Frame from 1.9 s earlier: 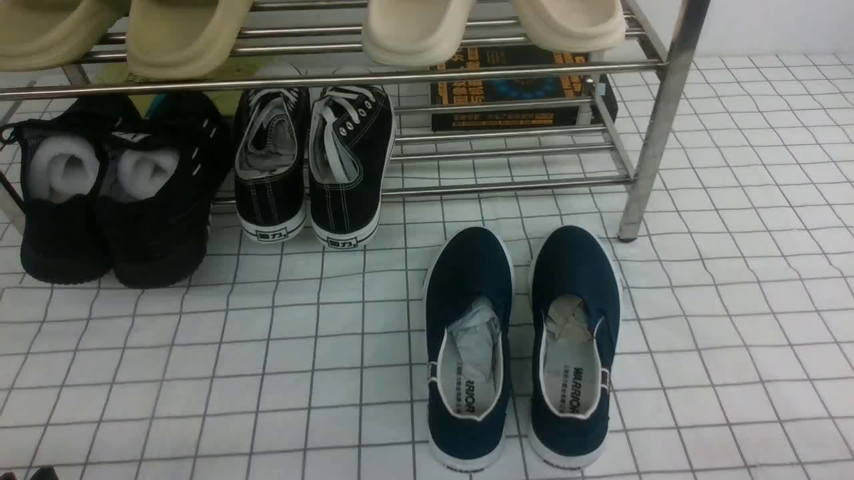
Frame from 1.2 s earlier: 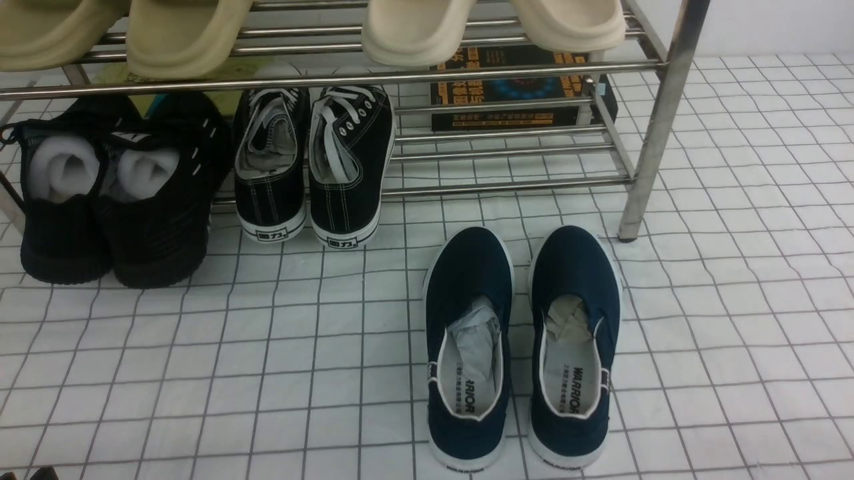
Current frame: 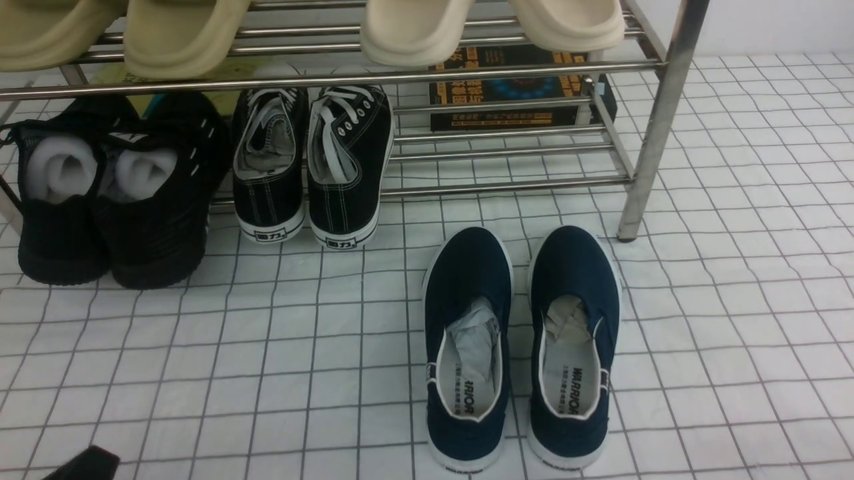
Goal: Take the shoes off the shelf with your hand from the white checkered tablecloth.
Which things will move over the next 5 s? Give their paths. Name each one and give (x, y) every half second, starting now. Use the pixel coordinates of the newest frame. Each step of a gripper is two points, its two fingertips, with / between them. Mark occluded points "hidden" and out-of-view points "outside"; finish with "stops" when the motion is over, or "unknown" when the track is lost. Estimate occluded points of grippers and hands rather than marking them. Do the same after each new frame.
black knit sneaker (left foot): (75, 191) (75, 191) (75, 191) (73, 193) (72, 194) (56, 195) (11, 195) (19, 317) (30, 341) (41, 365) (43, 369)
black knit sneaker (right foot): (163, 191) (163, 191) (163, 191) (164, 192) (166, 193) (176, 204) (168, 220) (160, 243) stops
robot's left gripper: (103, 475)/(107, 462) (13, 325)/(13, 325) outside outside/(27, 167) (13, 233)/(57, 203) (3, 224)/(4, 223) outside outside outside outside/(10, 264) (73, 284)/(130, 261)

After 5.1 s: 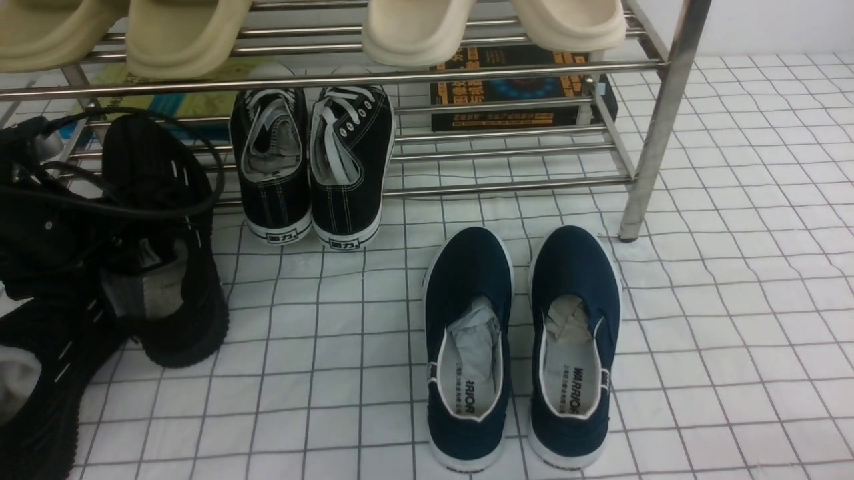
black knit sneaker (right foot): (160, 243) (156, 236) (128, 299) (167, 348) (137, 364) (151, 371) stops
robot's left gripper: (81, 287)/(136, 263) (113, 264)/(116, 262) (94, 301)/(98, 300) (132, 369)/(135, 369) (94, 383)/(98, 383) (120, 381)/(124, 382) (71, 344)/(108, 345) outside (21, 424)/(21, 424) (29, 447)/(31, 446) (64, 479)/(67, 479)

